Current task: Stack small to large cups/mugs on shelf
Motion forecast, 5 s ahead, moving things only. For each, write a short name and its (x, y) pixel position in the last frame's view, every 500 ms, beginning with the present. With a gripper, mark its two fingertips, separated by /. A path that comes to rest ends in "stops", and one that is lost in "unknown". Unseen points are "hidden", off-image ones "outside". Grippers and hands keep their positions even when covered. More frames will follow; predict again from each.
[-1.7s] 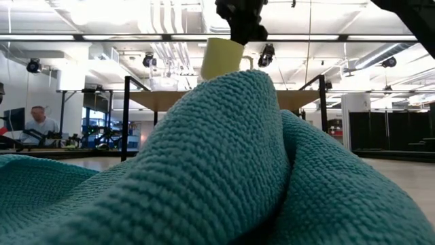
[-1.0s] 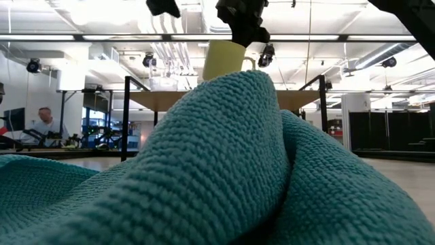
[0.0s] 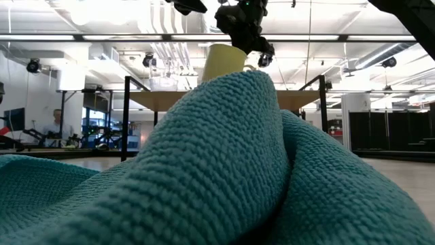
robot's left gripper: (202, 8)/(200, 7) (206, 14)/(204, 12) (208, 19)/(206, 18) (208, 19)/(206, 18) (207, 20)/(206, 19) (207, 20)/(205, 19) (212, 38)/(210, 36) (212, 41)/(210, 40) (210, 46)/(209, 45) (209, 49)/(208, 49) (209, 49)/(208, 49)
robot's right gripper: (235, 67)/(235, 67) (234, 67)/(234, 67) (234, 66)/(235, 67) (233, 66)/(235, 68) (231, 50)/(233, 52) (253, 45)/(255, 48) (255, 61)/(257, 63) (250, 61)/(252, 63) (249, 59)/(250, 61) (244, 52)/(245, 54) (239, 50)/(241, 53)

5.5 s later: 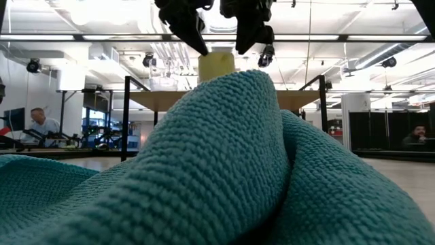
robot's left gripper: (204, 53)/(203, 53) (202, 54)/(202, 54) (201, 52)/(201, 52) (199, 44)/(198, 44) (186, 19)/(185, 18) (181, 18)/(180, 17) (173, 8)/(172, 8) outside outside outside outside
robot's right gripper: (239, 50)/(241, 53) (232, 49)/(234, 52) (226, 54)/(228, 57) (217, 50)/(219, 53) (220, 51)/(222, 54) (227, 52)/(229, 55) (247, 61)/(249, 64) (244, 76)/(248, 79) (248, 85)/(252, 88) (252, 92)/(256, 95) (246, 96)/(250, 98)

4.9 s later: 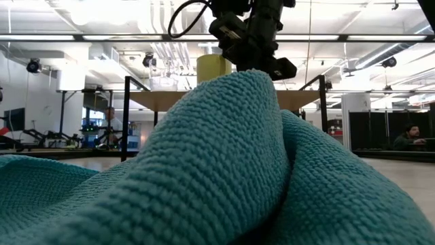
tall green cup: hidden hidden hidden (262, 57) (261, 54) (266, 61) (268, 63) (271, 62) stops
robot's right gripper: (244, 93)/(248, 96) (246, 102)/(250, 104) (251, 102)/(251, 102) (277, 42)/(277, 42) (271, 40)/(271, 40) (275, 50)/(275, 50) (276, 53)/(276, 53) (279, 59)/(280, 59) (278, 57)/(279, 57) (275, 52)/(276, 53) (275, 52)/(276, 52)

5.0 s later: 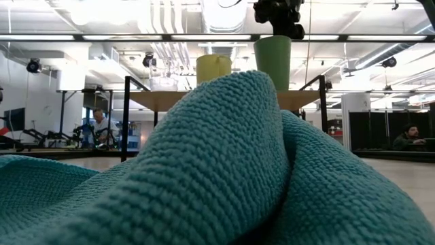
robot's left gripper: outside outside outside outside outside outside outside (70, 7)/(69, 4) (95, 34)/(94, 31) (100, 47)/(98, 44) (107, 62)/(105, 59)
robot's right gripper: (275, 52)/(276, 52) (281, 40)/(281, 40) (290, 19)/(290, 20) outside outside outside outside/(335, 1) (342, 14)/(341, 16) (342, 20)/(341, 22) (342, 33)/(341, 35) (343, 43)/(342, 44)

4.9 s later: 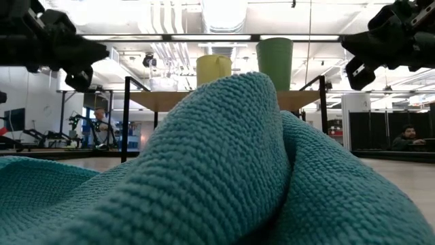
robot's left gripper: (106, 57)/(104, 54) (109, 67)/(107, 64) stops
robot's right gripper: (343, 43)/(342, 44) (343, 51)/(342, 52) (345, 65)/(344, 66) (346, 76)/(345, 77) (343, 85)/(342, 86) stops

